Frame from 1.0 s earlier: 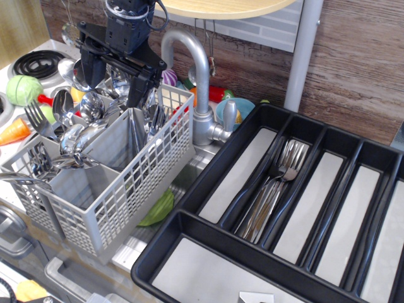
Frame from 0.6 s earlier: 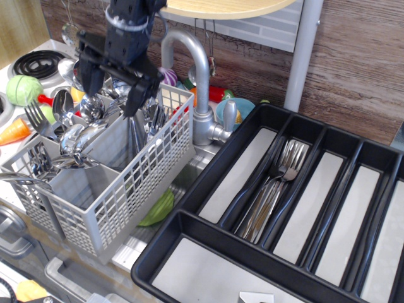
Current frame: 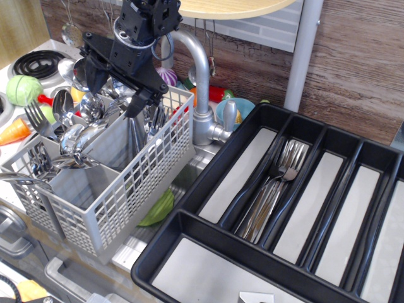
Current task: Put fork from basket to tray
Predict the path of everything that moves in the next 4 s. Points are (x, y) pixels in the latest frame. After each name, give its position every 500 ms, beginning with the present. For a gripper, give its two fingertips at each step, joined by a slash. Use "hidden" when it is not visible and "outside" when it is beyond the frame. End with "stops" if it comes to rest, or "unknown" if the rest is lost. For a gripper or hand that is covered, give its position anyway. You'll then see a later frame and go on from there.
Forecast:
silver fork: (88, 138) (88, 138) (87, 139) (106, 118) (141, 82) (187, 100) (216, 134) (221, 155) (230, 174)
black robot gripper: (93, 92)/(129, 117) (100, 99)/(130, 117) (103, 109)/(119, 117) (113, 82)/(125, 89) (134, 40)/(145, 45) (170, 53)/(180, 56) (193, 86)/(203, 88) (193, 112)/(203, 114) (215, 134)/(225, 136)

